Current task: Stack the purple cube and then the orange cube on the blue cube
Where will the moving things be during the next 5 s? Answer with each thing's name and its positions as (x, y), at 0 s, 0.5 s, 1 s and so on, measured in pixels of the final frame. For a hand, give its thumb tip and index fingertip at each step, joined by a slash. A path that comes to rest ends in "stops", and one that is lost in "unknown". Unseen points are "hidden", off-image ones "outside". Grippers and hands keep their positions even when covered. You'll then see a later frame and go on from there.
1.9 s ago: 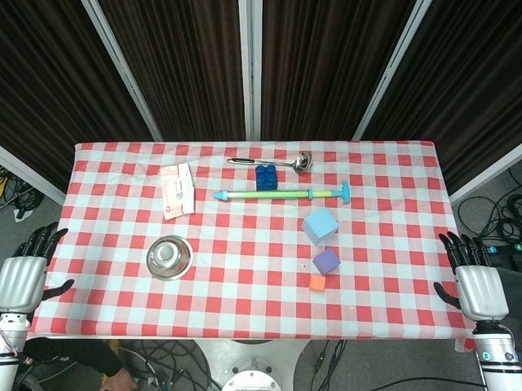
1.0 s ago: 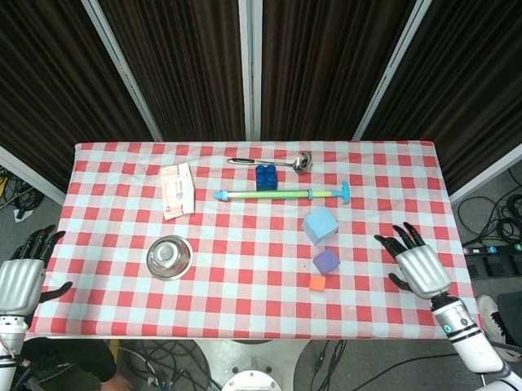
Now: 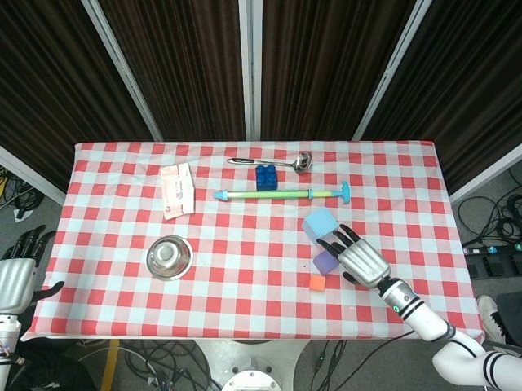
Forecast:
purple cube: (326, 261) (326, 261) (326, 261) (331, 258) (344, 232) (338, 223) (331, 218) (330, 217) stops
left robot hand: (63, 283)/(55, 232) (59, 282)/(51, 232) (57, 282)/(48, 232) (58, 282)/(48, 232) (61, 281)/(51, 231) (60, 279)/(50, 229) (58, 278)/(48, 228) (56, 278)/(46, 228) (54, 277)/(45, 228) stops
right robot hand: (343, 274)/(317, 240) (337, 272)/(310, 238) (333, 271)/(307, 237) (338, 267)/(314, 230) (351, 241)/(326, 202) (345, 230)/(317, 195) (338, 226)/(309, 192) (336, 224)/(308, 190) (334, 225)/(307, 190) stops

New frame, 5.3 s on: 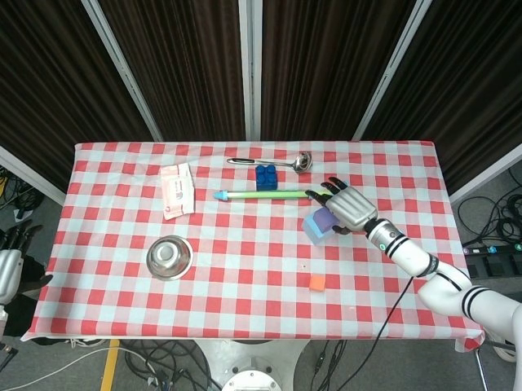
orange cube: (317, 283) (317, 283) (317, 283) (317, 283) (317, 283) (317, 283) (317, 283) (317, 282) (320, 277) (331, 258) (346, 215)
left robot hand: (51, 276)/(42, 226) (50, 276)/(40, 226) (49, 276)/(38, 227) (49, 278)/(37, 228) (46, 277)/(34, 229) (41, 277)/(28, 229) (38, 277)/(23, 229) (37, 277)/(23, 229) (39, 276)/(26, 228) (47, 276)/(36, 227) (47, 270)/(36, 222)
right robot hand: (333, 227)/(306, 192) (330, 244)/(298, 207) (330, 274)/(295, 239) (332, 295)/(303, 258) (329, 294)/(309, 253) (324, 292)/(309, 250) (318, 292)/(304, 250) (316, 291)/(302, 249) (318, 285)/(303, 245) (332, 267)/(307, 230) (347, 223)/(314, 189)

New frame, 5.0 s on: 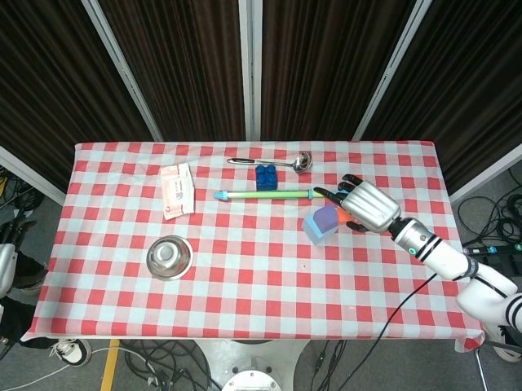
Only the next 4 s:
orange cube: (346, 215) (340, 211) (333, 210) stops
right robot hand: (347, 223)/(314, 189) (342, 219)/(309, 186) (335, 218)/(303, 186) (333, 218)/(299, 187) (333, 218)/(299, 187) (335, 218)/(301, 188) (335, 217)/(300, 187) (351, 218)/(318, 181) (388, 218)/(374, 172)

